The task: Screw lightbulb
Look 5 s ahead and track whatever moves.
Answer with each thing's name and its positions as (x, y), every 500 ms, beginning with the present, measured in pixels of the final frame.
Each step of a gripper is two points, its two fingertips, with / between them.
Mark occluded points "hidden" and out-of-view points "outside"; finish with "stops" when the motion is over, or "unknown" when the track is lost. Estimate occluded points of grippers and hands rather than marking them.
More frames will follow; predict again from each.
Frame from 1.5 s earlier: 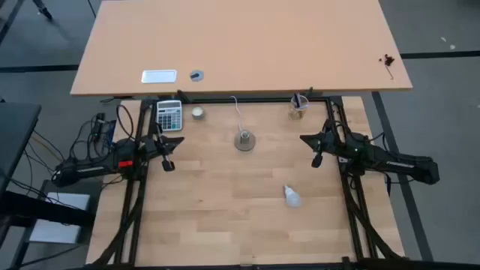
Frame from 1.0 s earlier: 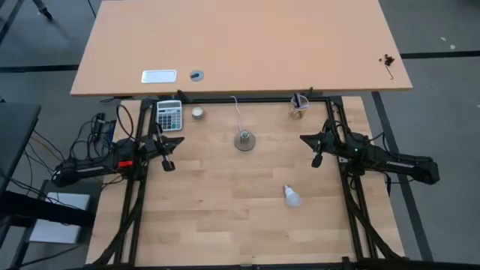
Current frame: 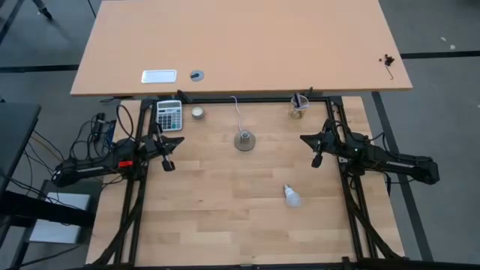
robot's left gripper: (185, 139)/(185, 139) (184, 138)/(184, 138) (188, 147)/(188, 147) (202, 148)/(202, 148) (227, 158)/(227, 158) (252, 172)/(252, 172) (272, 189)/(271, 190) (288, 197)/(288, 198) (289, 195)/(288, 201) (290, 191)/(289, 200) (302, 192)/(301, 198)

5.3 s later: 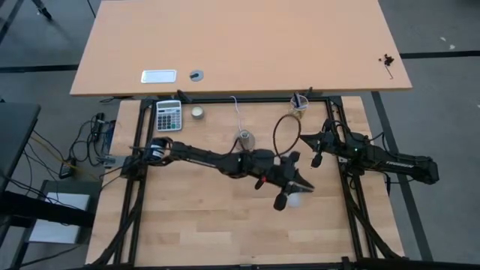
white lightbulb: (292, 197) (292, 197) (292, 197) (292, 197) (292, 197) (292, 197) hidden hidden (268, 157) (297, 157) (302, 182)
robot's left gripper: (314, 187)/(313, 191) (319, 177)/(319, 177) (320, 178)/(320, 178) (326, 185)/(326, 185) (326, 199)/(326, 199) (312, 203)/(312, 203) (303, 204)/(303, 204) (295, 198)/(295, 198) (283, 186)/(283, 186) (279, 175)/(279, 175) (289, 183)/(289, 184)

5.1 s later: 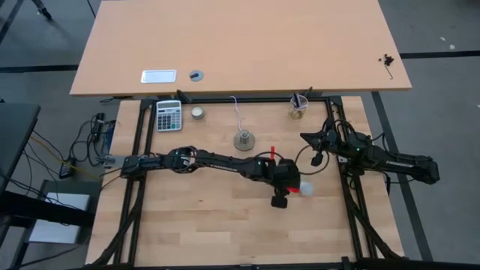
white lightbulb: (303, 187) (304, 188) (306, 180) (306, 178) (306, 180) (307, 181) (309, 183) stops
robot's left gripper: (294, 185)/(293, 188) (292, 187)/(290, 195) (299, 178)/(298, 186) (303, 174)/(302, 183) (302, 167)/(303, 179) (302, 174)/(302, 186) (301, 177)/(300, 183) (306, 175)/(306, 178) (304, 182)/(303, 188) (308, 180)/(306, 192) (306, 174)/(305, 186)

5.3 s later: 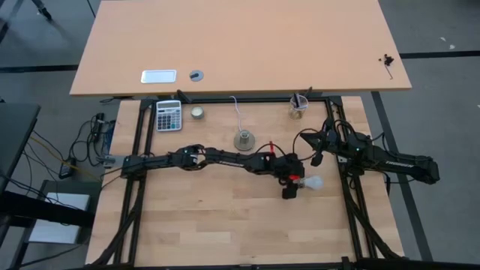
white lightbulb: (313, 183) (317, 190) (314, 198) (315, 202) (320, 196) (325, 190) (332, 181) (341, 174) (342, 170) (342, 166) (342, 166)
robot's left gripper: (304, 175)/(304, 187) (307, 180)/(307, 192) (309, 186)/(308, 198) (307, 195)/(305, 200) (309, 191)/(307, 195) (314, 182)/(313, 187) (321, 177)/(320, 182) (331, 172)/(330, 177) (333, 174)/(332, 179) (334, 167)/(332, 172) (332, 165)/(331, 171)

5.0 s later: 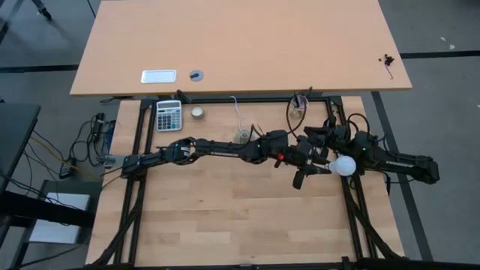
white lightbulb: (342, 166) (341, 164) (328, 156) (313, 148) (299, 140) (292, 133) (293, 132) (289, 133) (274, 136) (259, 138) (243, 139)
robot's left gripper: (333, 166)/(331, 171) (331, 163)/(330, 169) (321, 155)/(320, 160) (302, 145)/(301, 151) (284, 135)/(284, 141) (276, 128)/(276, 134) (277, 126)/(277, 132) (288, 136)/(288, 141) (271, 137)/(271, 143) (250, 139)/(251, 144) (238, 140)/(239, 146)
robot's right gripper: (304, 129)/(305, 127) (303, 130)/(304, 127) (303, 130)/(304, 128) (302, 131)/(303, 128) (301, 132)/(302, 129) (298, 134)/(299, 132) (297, 135)/(298, 132) (297, 135)/(298, 132) (297, 135)/(298, 132) (293, 137)/(293, 134) (283, 143)/(283, 137)

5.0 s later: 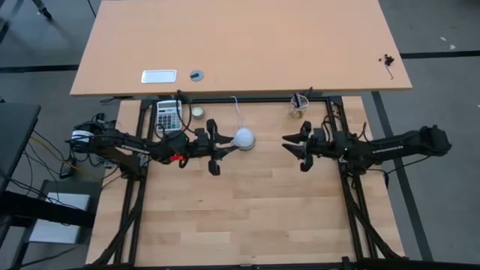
robot's left gripper: (238, 141)/(238, 146) (235, 141)/(235, 147) (235, 144)/(235, 149) (237, 144)/(237, 150) (240, 146)/(239, 155) (237, 139)/(236, 151) (241, 138)/(240, 152) (246, 139)/(245, 153) stops
robot's right gripper: (281, 143)/(282, 136) (256, 148)/(257, 137) (235, 148)/(237, 134) (234, 148)/(235, 134) (235, 145)/(236, 131) (237, 149)/(237, 136) stops

